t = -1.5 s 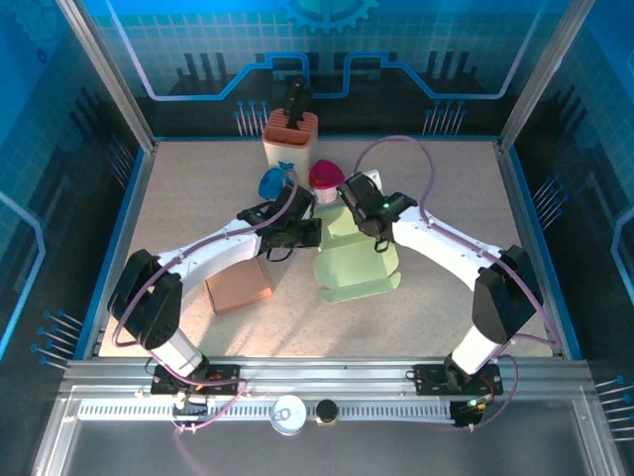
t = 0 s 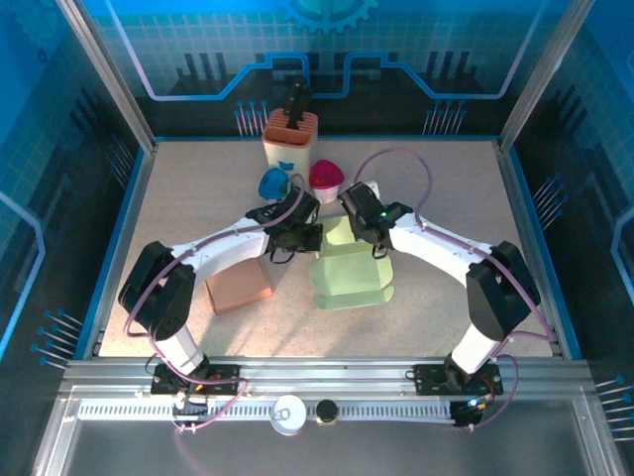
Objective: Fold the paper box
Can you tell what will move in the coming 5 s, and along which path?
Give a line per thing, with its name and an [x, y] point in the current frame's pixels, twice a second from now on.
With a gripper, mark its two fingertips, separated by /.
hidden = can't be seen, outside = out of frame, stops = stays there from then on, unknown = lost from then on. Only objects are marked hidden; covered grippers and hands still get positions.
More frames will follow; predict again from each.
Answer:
light green paper box: [351, 261] [350, 265] [349, 269] [349, 270] [350, 271] [350, 272] [350, 273] [352, 270] [363, 255] [370, 248] [370, 253]
robot's left gripper: [316, 244]/[316, 244] [316, 251]/[318, 251] [319, 252]/[320, 252] [318, 252]/[319, 252] [308, 255]/[319, 255] [308, 242]/[317, 243] [315, 240]/[315, 240] [305, 241]/[323, 241] [303, 250]/[318, 247] [301, 265]/[310, 263] [331, 263]/[338, 261]
robot's right gripper: [372, 220]/[373, 220] [372, 229]/[373, 229] [372, 229]/[373, 229] [372, 229]/[373, 229] [371, 230]/[372, 230] [371, 231]/[372, 231] [372, 231]/[372, 231] [376, 238]/[376, 238] [400, 241]/[401, 242] [401, 262]/[402, 263] [391, 279]/[391, 280]

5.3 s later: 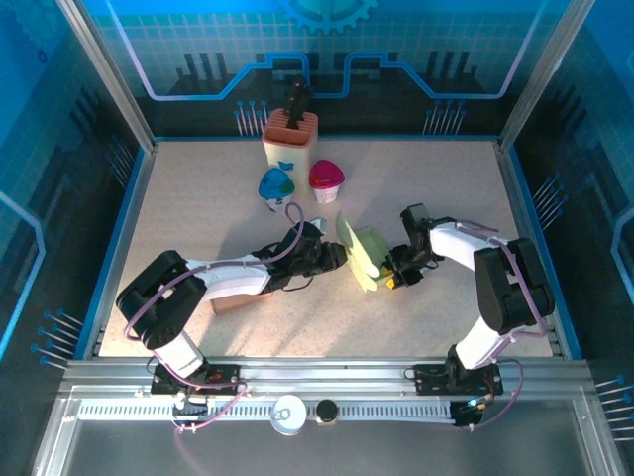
light green paper box: [369, 256] [369, 256] [369, 256] [369, 256] [371, 255] [383, 264] [382, 268] [383, 268] [384, 268] [381, 266] [355, 258]
robot's left gripper: [338, 257]/[345, 255] [340, 256]/[346, 254] [338, 258]/[345, 256] [339, 255]/[347, 253] [336, 253]/[346, 250] [316, 250]/[329, 249] [326, 270]/[342, 278] [347, 252]/[362, 260] [353, 258]/[356, 260] [355, 258]/[355, 258] [325, 244]/[325, 245]
robot's right gripper: [385, 278]/[388, 284] [387, 258]/[395, 271] [358, 223]/[371, 223] [350, 240]/[359, 237] [350, 233]/[350, 233] [383, 227]/[383, 227] [393, 230]/[393, 230] [394, 230]/[394, 230] [394, 230]/[394, 230] [390, 221]/[393, 227] [383, 187]/[399, 194]

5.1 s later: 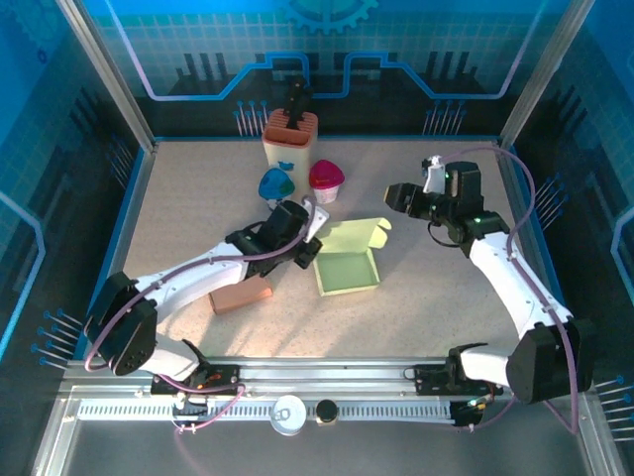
light green paper box: [348, 257] [341, 254] [338, 251] [339, 246] [337, 247] [337, 247] [336, 248] [336, 250] [337, 255] [340, 260] [341, 261]
robot's left gripper: [316, 242]/[316, 242] [306, 237]/[306, 238] [305, 235]/[306, 235] [305, 235]/[305, 235] [303, 233]/[303, 233] [303, 227]/[305, 228] [307, 235]/[311, 235] [308, 238]/[314, 240] [309, 241]/[314, 243] stops
robot's right gripper: [387, 193]/[402, 197] [370, 230]/[386, 226] [364, 235]/[375, 230] [366, 231]/[369, 230] [367, 230]/[367, 230] [364, 230]/[364, 230] [362, 232]/[362, 232] [364, 239]/[364, 239] [354, 244]/[375, 241] [363, 241]/[388, 243] [366, 234]/[383, 244]

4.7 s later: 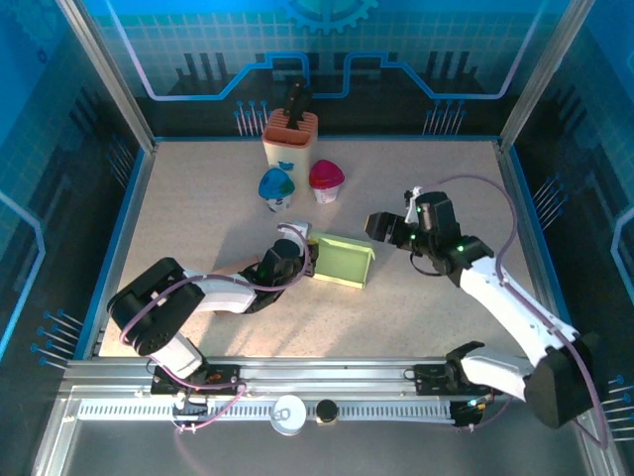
robot's left gripper: [311, 243]/[315, 244] [313, 245]/[318, 246] [317, 247]/[323, 249] [318, 246]/[321, 247] [317, 245]/[318, 245] [314, 246]/[320, 247] [308, 255]/[323, 258] [306, 266]/[325, 271] [304, 274]/[325, 279] [306, 281]/[326, 284] [285, 286]/[304, 284]
robot's right gripper: [370, 224]/[394, 231] [362, 235]/[376, 245] [362, 240]/[372, 248] [363, 240]/[372, 249] [361, 244]/[369, 252] [360, 246]/[368, 253] [358, 251]/[364, 255] stops

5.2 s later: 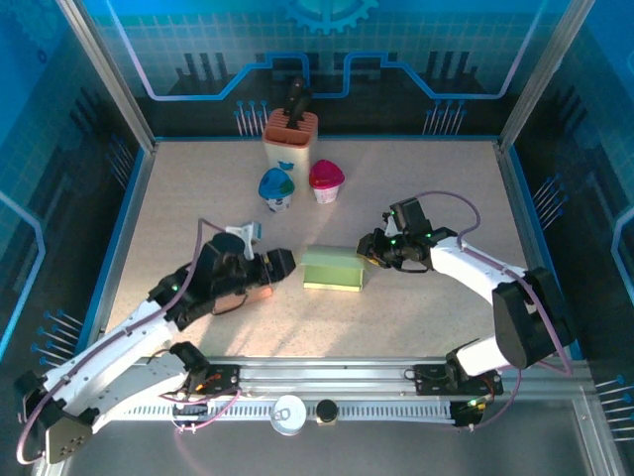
robot's left gripper: [276, 265]/[295, 260] [292, 253]/[310, 247] [298, 255]/[313, 251] [297, 267]/[312, 263] [301, 270]/[313, 267] [302, 271]/[311, 268] [303, 268]/[308, 267] [303, 268]/[307, 267] [302, 265]/[302, 265] [301, 264]/[303, 264] [299, 250]/[313, 255]
robot's right gripper: [359, 252]/[365, 256] [359, 252]/[366, 257] [358, 252]/[367, 258] [356, 257]/[369, 264] [356, 269]/[366, 274] [355, 271]/[365, 275] [352, 266]/[366, 274] [349, 266]/[364, 274] [347, 265]/[362, 273] [342, 264]/[353, 271] [343, 256]/[348, 264]

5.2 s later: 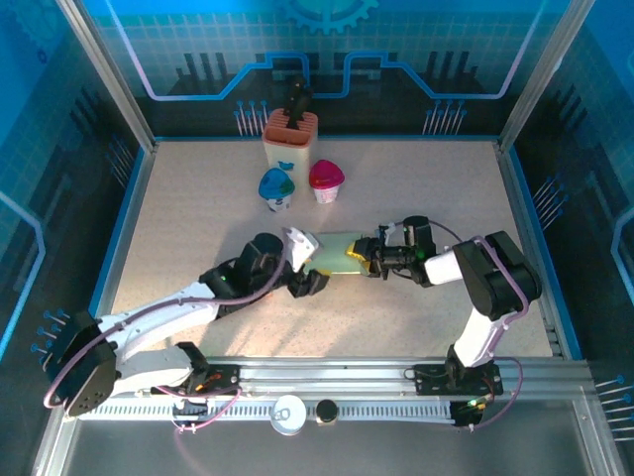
light green paper box: [337, 254] [343, 254] [346, 254] [347, 255] [345, 263] [340, 269] [335, 274] [330, 278] [328, 277] stops
robot's left gripper: [315, 256]/[328, 273] [322, 258]/[330, 284] [326, 257]/[332, 282] [328, 255]/[333, 272] [332, 264]/[336, 277] [333, 285]/[336, 297] [318, 284]/[323, 298] [317, 282]/[321, 298] [315, 278]/[320, 294] stops
robot's right gripper: [347, 254]/[350, 263] [352, 253]/[356, 263] [354, 252]/[358, 263] [355, 252]/[359, 265] [370, 243]/[375, 262] [403, 231]/[418, 240] [381, 261]/[402, 264] [371, 282]/[387, 293] [357, 273]/[369, 288] [355, 271]/[365, 286] [350, 269]/[359, 286]

